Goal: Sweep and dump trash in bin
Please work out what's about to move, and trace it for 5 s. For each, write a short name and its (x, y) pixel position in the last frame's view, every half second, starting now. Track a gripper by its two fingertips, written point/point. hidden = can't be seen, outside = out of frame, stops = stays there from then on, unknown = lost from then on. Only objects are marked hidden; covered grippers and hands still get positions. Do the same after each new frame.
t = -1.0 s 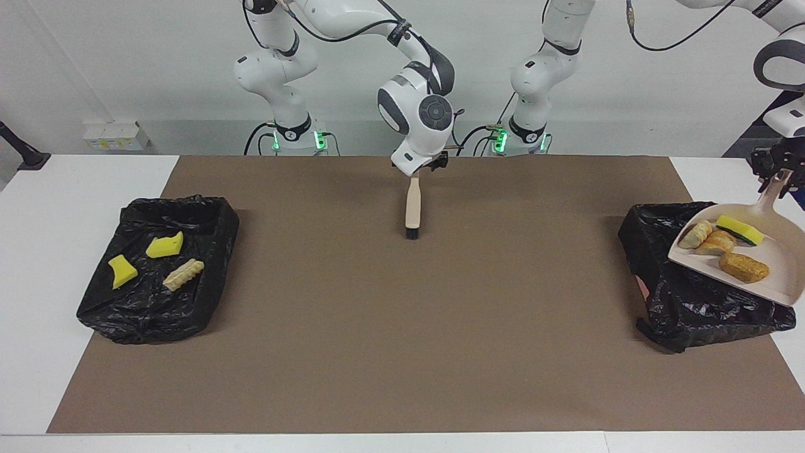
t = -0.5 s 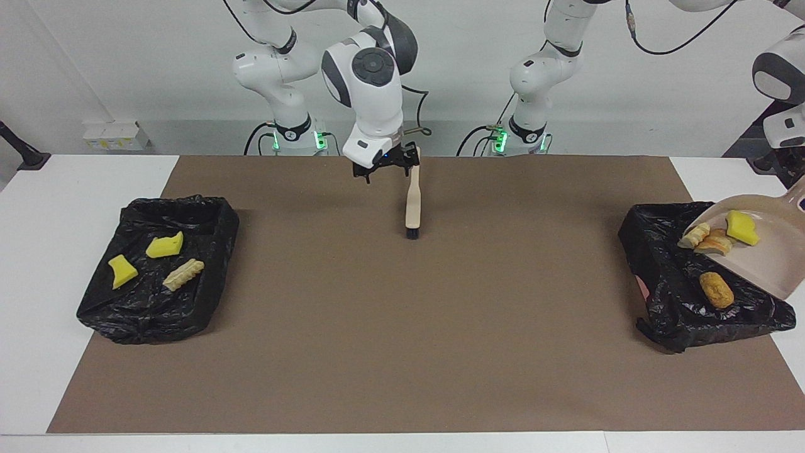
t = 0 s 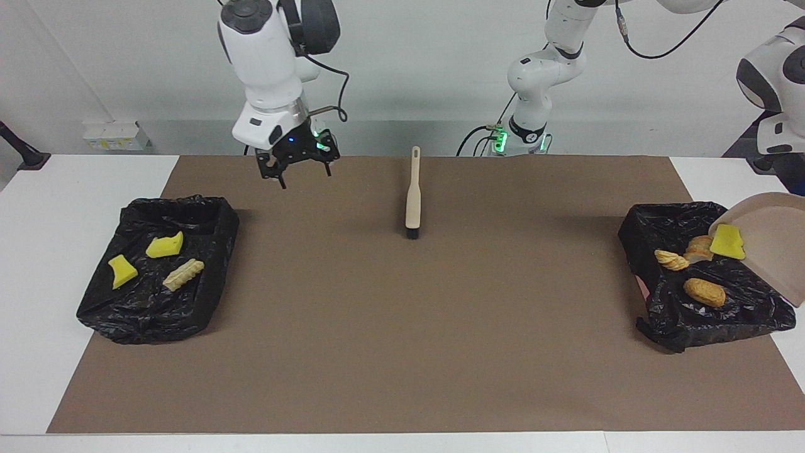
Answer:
beige dustpan: (776, 244) (783, 256) (764, 262) (700, 277) (532, 306) (438, 310) (403, 312) stops
yellow sponge piece: (727, 242) (724, 275) (742, 294) hidden (750, 298) stops
bread chunk: (701, 248) (683, 240) (682, 238) hidden (682, 238) stops
robot's left gripper: outside outside (783, 201)/(802, 208) (667, 215)/(685, 219) (520, 242)/(535, 244) (417, 253)/(430, 255) (401, 259)/(413, 260) (416, 257)/(451, 255) (506, 232)/(546, 231) (581, 199)/(622, 198) (612, 168)/(656, 167)
robot's right gripper: (292, 186)/(332, 175) (212, 172)/(257, 165) (168, 169)/(213, 165) (171, 169)/(216, 165) stops

